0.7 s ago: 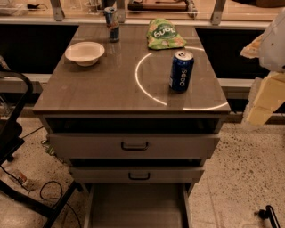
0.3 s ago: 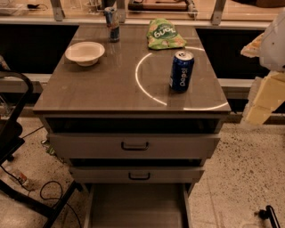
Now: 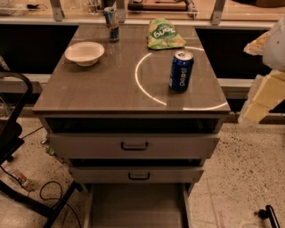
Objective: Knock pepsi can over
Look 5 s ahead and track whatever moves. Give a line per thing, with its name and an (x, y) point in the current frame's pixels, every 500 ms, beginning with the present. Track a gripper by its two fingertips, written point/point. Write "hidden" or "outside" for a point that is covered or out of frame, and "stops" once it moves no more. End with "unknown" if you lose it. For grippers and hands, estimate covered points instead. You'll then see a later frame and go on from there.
robot gripper: (243, 122)/(245, 49) (232, 123)/(245, 58) (219, 110)/(244, 54) (211, 95)/(243, 47) (202, 89)/(236, 45) (194, 88)/(227, 46) (185, 86)/(216, 47) (177, 86)/(205, 51) (174, 82)/(195, 59) (172, 78)/(188, 65) (170, 80)/(185, 66)

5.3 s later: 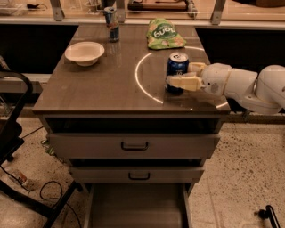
blue pepsi can: (177, 73) (177, 64) (179, 50) (180, 49) (180, 54) (178, 62) (175, 72) (174, 77) (172, 82) (172, 80) (171, 77)
robot gripper: (168, 81)/(183, 66) (170, 72)/(182, 56) (172, 60)/(181, 42) (173, 61)/(179, 42) (175, 65)/(179, 46) (175, 74)/(178, 55) (174, 84)/(177, 65) (173, 89)/(176, 70) (172, 94)/(175, 75) (172, 96)/(175, 73) (172, 98)/(176, 71)

